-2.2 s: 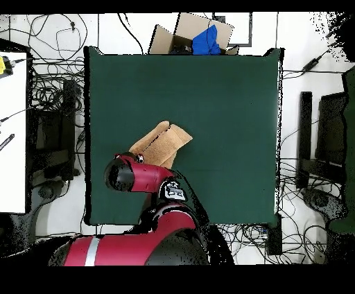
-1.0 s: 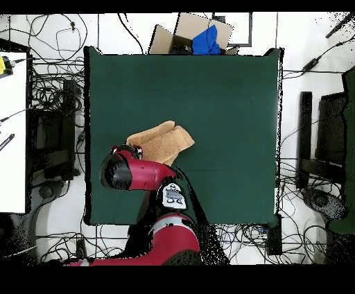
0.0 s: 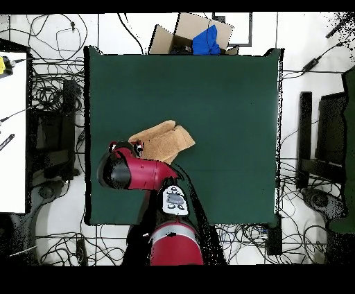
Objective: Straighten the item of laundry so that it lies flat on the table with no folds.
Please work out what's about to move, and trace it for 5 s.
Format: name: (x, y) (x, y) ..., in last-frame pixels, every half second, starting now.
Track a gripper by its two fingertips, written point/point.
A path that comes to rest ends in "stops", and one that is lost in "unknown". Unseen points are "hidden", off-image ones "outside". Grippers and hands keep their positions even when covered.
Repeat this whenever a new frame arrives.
gripper: (126, 140)/(137, 140) (127, 140)/(138, 140) (132, 139)/(143, 139) (150, 135)/(161, 136) (160, 136)/(171, 137) (159, 141)/(170, 142) (165, 141)/(176, 142) (173, 142)/(184, 143) (174, 143)/(185, 144) (172, 141)/(182, 142) (175, 137)/(186, 138)

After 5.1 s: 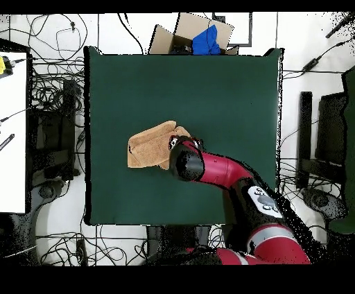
gripper: (179, 136)/(190, 137) (189, 134)/(200, 135) (187, 136)/(197, 137) (181, 136)/(192, 137) (181, 137)/(191, 138) (181, 138)/(191, 138) (182, 138)/(192, 139) (183, 140)/(194, 141) (181, 142)/(192, 142) (178, 145)/(188, 145) (174, 147)/(184, 147)

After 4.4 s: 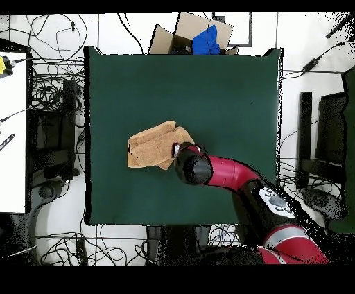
gripper: (179, 144)/(189, 145) (174, 147)/(184, 147) (173, 147)/(183, 147) (173, 147)/(183, 147) (172, 148)/(182, 148) (172, 147)/(182, 147) (174, 146)/(174, 146) (174, 146)/(174, 146) (175, 146)/(175, 146) (184, 145)/(184, 145) (197, 149)/(197, 149)

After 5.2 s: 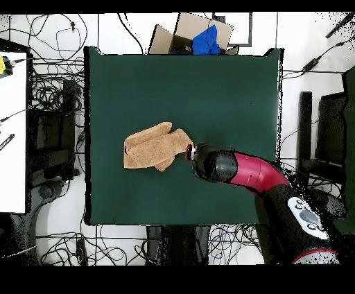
gripper: (198, 149)/(198, 149) (190, 148)/(199, 148) (184, 144)/(194, 145) (178, 147)/(189, 147) (175, 148)/(186, 148) (177, 144)/(187, 144) (178, 140)/(188, 140) (172, 139)/(182, 139) (172, 138)/(182, 138) (173, 136)/(183, 137) (172, 134)/(181, 135)

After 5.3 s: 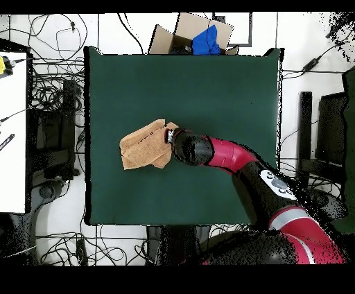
gripper: (168, 131)/(178, 132) (157, 126)/(168, 126) (161, 121)/(172, 122) (170, 123)/(180, 125) (169, 129)/(179, 131) (166, 130)/(176, 132) (162, 129)/(172, 130) (158, 130)/(168, 130) (169, 132)/(179, 133) (184, 136)/(194, 137) (190, 138)/(200, 138)

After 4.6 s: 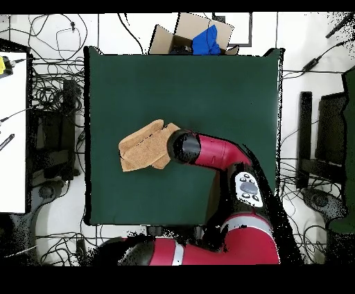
gripper: (185, 137)/(196, 137) (190, 137)/(201, 137) (192, 134)/(203, 135) (189, 135)/(200, 135) (185, 134)/(196, 135) (184, 133)/(195, 134) (182, 135)/(193, 136) (179, 139)/(189, 140) (175, 141)/(186, 143) (171, 138)/(182, 140) (164, 136)/(175, 137)

